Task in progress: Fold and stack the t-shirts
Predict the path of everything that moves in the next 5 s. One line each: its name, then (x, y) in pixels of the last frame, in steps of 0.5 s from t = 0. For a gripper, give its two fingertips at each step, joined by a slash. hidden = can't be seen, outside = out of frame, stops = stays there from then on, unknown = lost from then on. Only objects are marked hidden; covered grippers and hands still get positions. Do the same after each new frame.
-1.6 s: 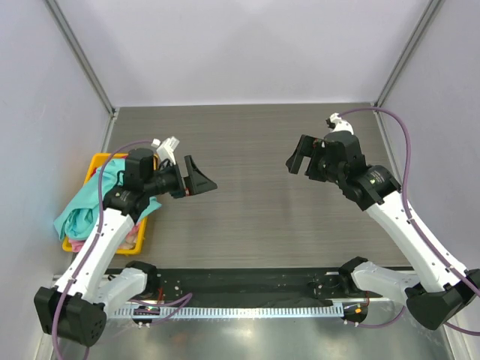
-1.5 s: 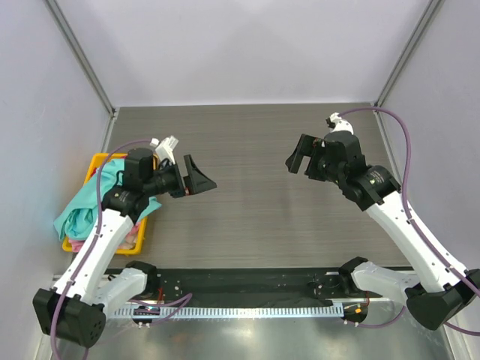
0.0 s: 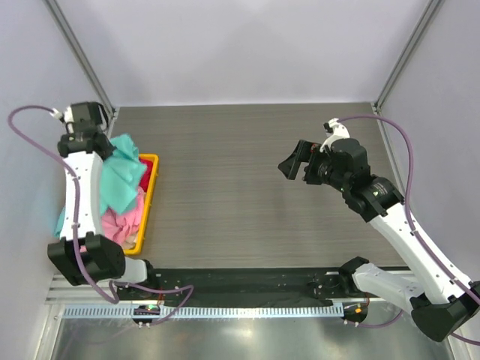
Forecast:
teal t-shirt: (107, 185) (174, 191) (241, 196) (259, 197) (260, 197) (261, 195) (259, 188) (259, 188) (262, 183) (268, 173) (273, 162)
robot's left gripper: (102, 156)/(102, 156) (170, 77)/(170, 77) (225, 202)/(240, 199) (219, 214)/(234, 212) (222, 226)/(235, 223) (217, 209)/(226, 207) (220, 192)/(234, 190) (225, 232)/(238, 230) (231, 238)/(242, 236) (237, 236)/(239, 236) (232, 175)/(232, 175)
robot's right gripper: (280, 165)/(304, 168) (284, 164)/(308, 168) (297, 187)/(322, 193) (291, 198)/(307, 204) (292, 217)/(306, 226) (304, 218)/(304, 218) (310, 212)/(310, 212) (309, 213)/(309, 213) (309, 213)/(309, 213) (308, 212)/(308, 212) (321, 173)/(321, 173)

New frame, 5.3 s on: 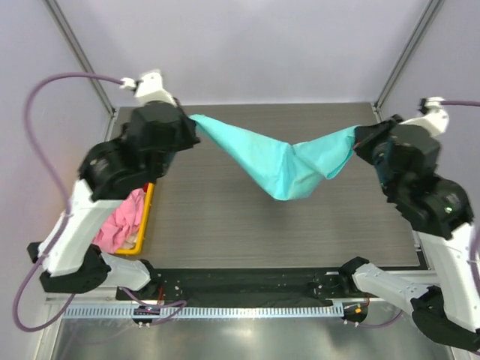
teal t-shirt: (276, 157) (272, 184) (271, 179) (276, 145) (274, 173) (274, 182) stops
robot's left gripper: (194, 122)/(194, 122) (173, 144)/(173, 144) (187, 158)/(187, 158) (187, 89)/(187, 89) (187, 183)/(195, 180) (231, 153)/(242, 151) (274, 157)/(283, 156) (276, 160)/(285, 158) (278, 154)/(286, 153) (282, 157)/(285, 156) (287, 154)/(287, 154)
robot's right gripper: (359, 129)/(359, 129) (367, 134)/(367, 134) (350, 132)/(350, 132) (371, 46)/(371, 46) (343, 167)/(343, 167) (329, 212)/(329, 212) (326, 210)/(326, 210) stops

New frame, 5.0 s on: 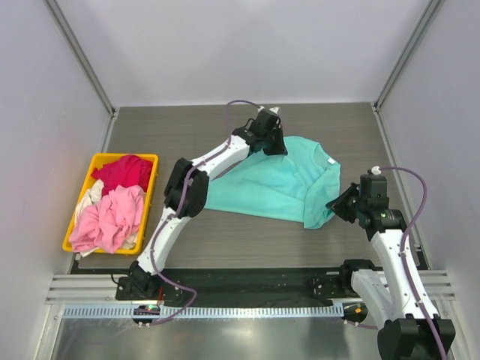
teal t-shirt: (275, 182) (275, 174) (298, 185) (297, 163) (292, 120) (283, 146) (277, 175) stops
robot's left gripper: (287, 153)/(287, 153) (246, 132)/(246, 132) (213, 151)/(213, 151) (218, 94)/(218, 94) (205, 91)/(205, 91) (208, 215)/(208, 215) (210, 212)/(210, 212) (208, 212)/(208, 212) (205, 217)/(205, 217) (205, 221)/(205, 221) (204, 222)/(204, 222)
robot's right gripper: (328, 205)/(328, 205) (357, 159)/(357, 159) (400, 156)/(400, 156) (361, 92)/(361, 92) (377, 76)/(377, 76) (337, 211)/(337, 211) (340, 207)/(340, 208) (343, 206)/(343, 206) (321, 194)/(331, 199) (291, 202)/(301, 201) (291, 213)/(301, 211)

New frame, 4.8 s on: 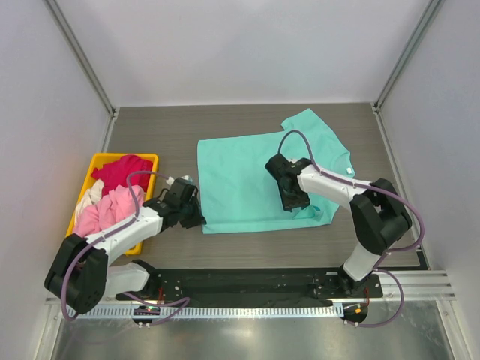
teal t-shirt: (274, 177) (273, 178) (273, 178) (273, 178) (273, 178) (273, 178) (273, 176) (273, 164) (275, 149) (285, 123) (288, 117)
robot's left gripper: (205, 221)/(205, 221) (204, 226)/(204, 226) (202, 225)/(202, 225) (202, 223)/(202, 223) (202, 224)/(202, 224) (203, 224)/(203, 224) (202, 225)/(202, 225) (185, 156)/(185, 156) (170, 114)/(170, 114) (186, 52)/(186, 52) (182, 125)/(182, 125)
robot's right gripper: (292, 210)/(302, 208) (303, 213)/(303, 213) (341, 215)/(341, 215) (323, 203)/(328, 205) (300, 210)/(310, 210) (300, 217)/(309, 217) (308, 217)/(308, 217) (373, 158)/(373, 158) (383, 120)/(383, 120) (387, 47)/(387, 47) (387, 113)/(387, 113)

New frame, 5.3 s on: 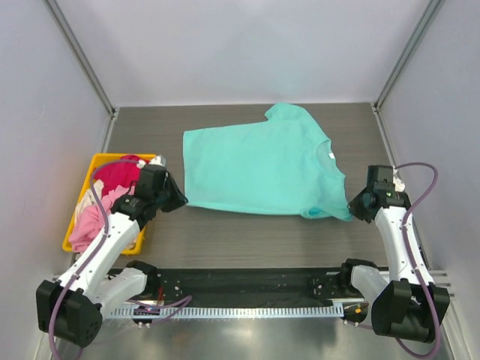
teal t-shirt: (265, 166) (263, 183) (262, 185) (261, 184) (260, 183) (260, 183) (260, 183) (264, 185) stops
robot's left gripper: (186, 199)/(186, 199) (188, 215)/(188, 215) (186, 216)/(186, 216) (182, 217)/(182, 217) (180, 212)/(180, 212) (179, 205)/(184, 203) (199, 213)/(205, 211) (199, 219)/(203, 217) (204, 199)/(214, 196) (203, 203)/(213, 199) (202, 203)/(212, 200)
robot's right gripper: (353, 211)/(353, 211) (351, 206)/(351, 206) (344, 188)/(344, 188) (330, 179)/(330, 179) (329, 176)/(329, 176) (329, 168)/(334, 170) (331, 193)/(335, 195) (346, 207)/(349, 209) (312, 165)/(319, 167) (285, 178)/(294, 177) (291, 181)/(291, 181)

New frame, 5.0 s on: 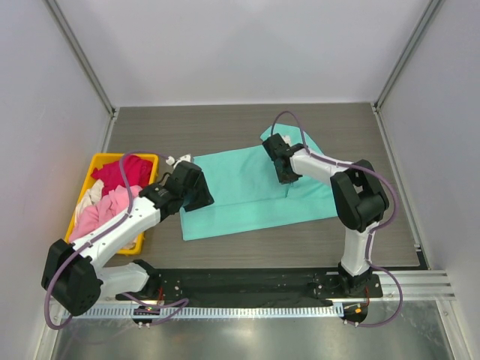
teal t-shirt: (264, 185) (264, 185) (264, 185) (264, 185) (264, 185) (270, 185) (282, 185) (289, 188) stops
robot's left gripper: (202, 203)/(212, 200) (203, 206)/(213, 203) (207, 211)/(218, 208) (212, 212)/(222, 209) (218, 213)/(229, 210) (220, 219)/(230, 216) (220, 203)/(233, 199) (212, 171)/(225, 167) (216, 151)/(228, 146) (211, 147)/(221, 144) (210, 156)/(220, 153)
robot's right gripper: (291, 181)/(291, 181) (290, 184)/(290, 184) (293, 176)/(293, 176) (287, 177)/(294, 177) (300, 175)/(305, 175) (314, 195)/(318, 196) (331, 194)/(334, 196) (341, 200)/(345, 203) (324, 124)/(336, 128) (324, 118)/(335, 121) (321, 128)/(331, 130)

